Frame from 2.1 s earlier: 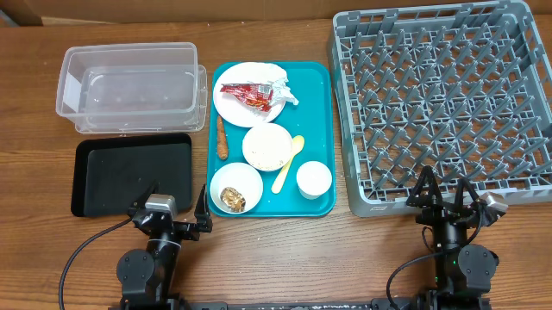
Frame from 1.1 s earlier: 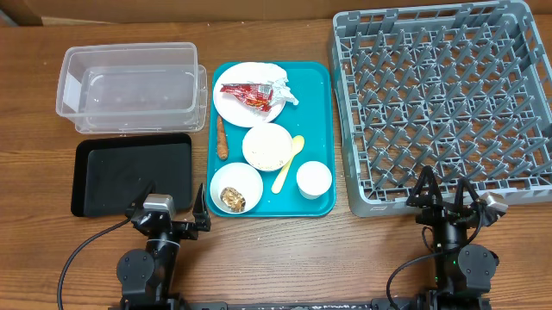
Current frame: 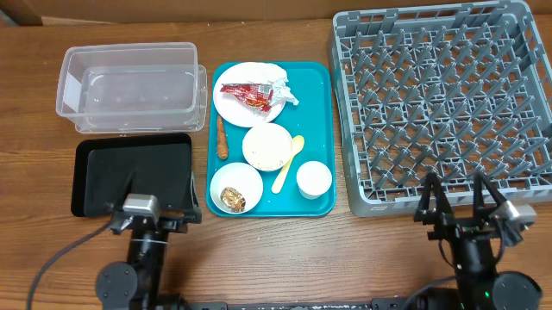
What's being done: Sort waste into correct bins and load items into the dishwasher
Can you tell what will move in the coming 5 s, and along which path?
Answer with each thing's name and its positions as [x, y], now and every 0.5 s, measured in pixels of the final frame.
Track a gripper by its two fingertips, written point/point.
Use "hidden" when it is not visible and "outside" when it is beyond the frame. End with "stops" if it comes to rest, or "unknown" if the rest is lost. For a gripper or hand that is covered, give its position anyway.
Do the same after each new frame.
crumpled white napkin: [279, 91] [279, 91] [279, 91] [279, 91] [279, 91] [279, 91] [279, 90] [263, 82] [219, 69] [175, 57] [127, 71]
robot's left gripper: [137, 167]/[189, 172] [141, 98]/[194, 109] [184, 45]/[230, 55] [210, 59]/[250, 73] [244, 37]/[280, 59] [250, 64]/[280, 87] [249, 84]/[274, 104] [263, 96]/[263, 97] [266, 65]/[267, 65] [187, 44]/[188, 44] [134, 68]/[137, 67]
robot's right gripper: [430, 173]/[476, 172] [428, 169]/[478, 157] [396, 134]/[435, 131] [382, 132]/[416, 140] [374, 143]/[405, 154] [376, 153]/[403, 161] [411, 147]/[446, 138] [413, 151]/[450, 143] stops

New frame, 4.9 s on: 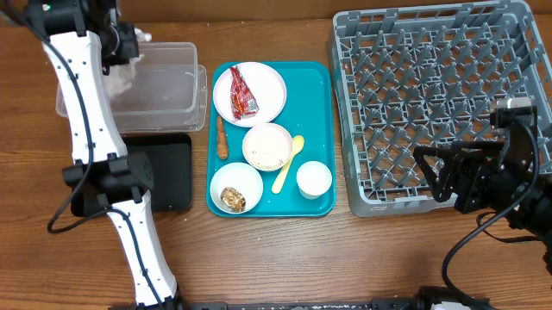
crumpled white napkin: [123, 65] [148, 100] stops
red wrapper: [242, 94] [242, 94] [242, 94] [242, 95] [242, 97] [218, 89] [166, 68] [153, 91] hidden hidden [153, 95]
robot's left gripper: [131, 62]/[132, 62] [119, 77]/[161, 69] [203, 51]/[243, 55] [222, 71]/[261, 70] [234, 94]/[257, 93] [248, 93]/[248, 93] [172, 49]/[172, 49] [137, 72]/[173, 65] [194, 62]/[229, 63] [275, 104]/[305, 112] [283, 138]/[305, 141]
robot's right gripper: [415, 152]/[449, 145] [415, 149]/[449, 143] [415, 149]/[449, 143] [415, 157]/[450, 152] [417, 158]/[452, 154] [417, 158]/[452, 154] [417, 157]/[452, 153] [416, 151]/[450, 148] [399, 142]/[442, 141] stops

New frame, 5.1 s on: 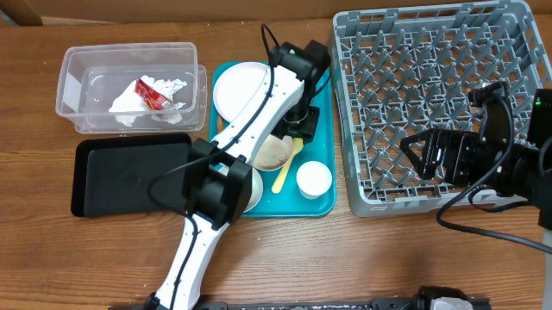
pale pink bowl: [268, 147] [269, 143] [269, 138] [236, 139] [194, 144] [152, 150] [138, 149] [130, 147] [130, 143] [134, 137] [150, 130]
white rice: [268, 152] [269, 147] [269, 142] [235, 147] [192, 158] [150, 168] [140, 175] [139, 180] stops
robot's left gripper: [285, 139]/[305, 143] [291, 153]/[296, 154] [290, 152]/[290, 152] [216, 88]/[217, 88] [169, 159]/[169, 159] [171, 147]/[171, 146] [148, 147]/[148, 147] [139, 136]/[139, 136] [137, 135]/[137, 135] [136, 129]/[136, 128] [133, 125]/[133, 125]

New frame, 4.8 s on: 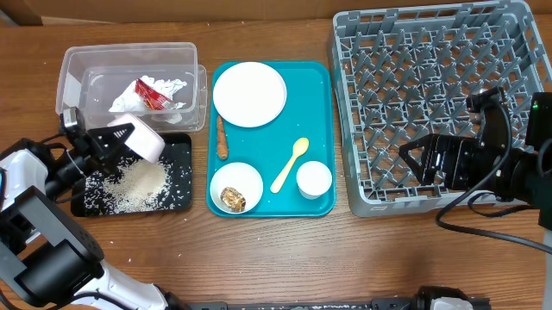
pale pink bowl: [138, 138] [169, 119] [233, 132] [273, 142] stops
white bowl: [236, 188] [236, 188] [236, 188] [236, 188] [236, 188] [236, 186] [235, 176] [221, 151] [158, 130] [148, 139] [161, 114]
brown food scrap: [233, 199] [233, 199] [233, 199] [233, 199] [233, 199] [233, 197] [231, 186] [215, 159] hidden hidden hidden
robot's left gripper: [133, 125]/[133, 125] [176, 108]/[176, 108] [299, 136]/[299, 136] [279, 146]/[299, 157] [236, 152]/[258, 152] [253, 183]/[265, 184] [255, 189]/[256, 189] [245, 153]/[245, 153] [164, 124]/[164, 124] [145, 137]/[145, 137] [135, 131]/[135, 131]

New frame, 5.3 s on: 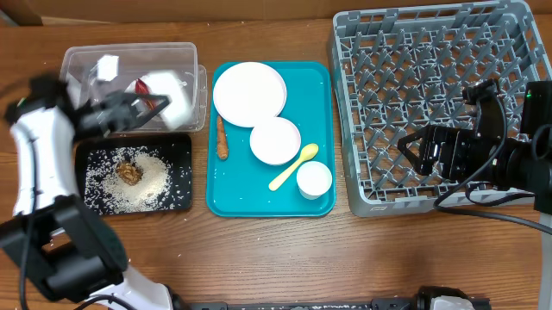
white bowl: [169, 99] [200, 130] [232, 161] [244, 173] stops
carrot: [222, 138] [222, 138] [222, 138] [222, 138] [222, 138] [222, 138] [200, 137] [172, 135] [154, 144] [150, 169] [146, 183]
robot's left gripper: [177, 94]/[177, 94] [246, 152]/[247, 152] [264, 181]/[269, 182] [248, 140]/[269, 143] [217, 134]/[234, 132] [214, 144]/[230, 142] [221, 145]/[226, 145] [206, 103]/[213, 103] [126, 161]/[133, 158] [144, 189]/[148, 184] [135, 150]/[152, 138]

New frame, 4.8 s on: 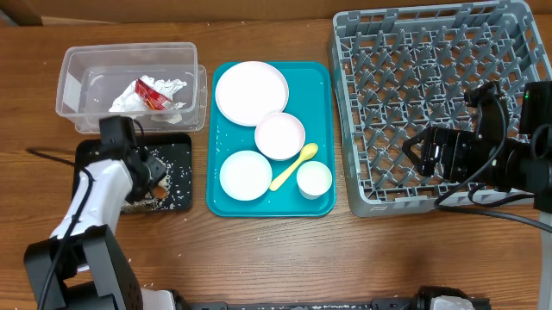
carrot: [148, 184] [143, 182] [138, 179] [139, 180] [144, 183] hidden hidden hidden [145, 183] hidden hidden
white cup: [314, 179] [314, 179] [314, 179] [309, 171] [299, 120] [306, 115] [307, 109] [304, 102] [301, 95] [320, 84] [378, 96]
robot's left gripper: [144, 189]/[155, 177] [183, 127]/[205, 126] [280, 146]/[300, 158] [298, 166]/[299, 166] [284, 114]/[285, 114] [298, 112]/[298, 112] [297, 107]/[297, 107] [294, 101]/[294, 100] stops
robot's right gripper: [404, 148]/[449, 152] [404, 147]/[449, 151] [404, 147]/[449, 151] [404, 147]/[449, 151] [387, 131]/[423, 132] [326, 117]/[343, 106] [305, 123]/[320, 113] [304, 117]/[316, 108] [303, 111]/[313, 102] [323, 96]/[333, 89] [378, 112]/[400, 114]

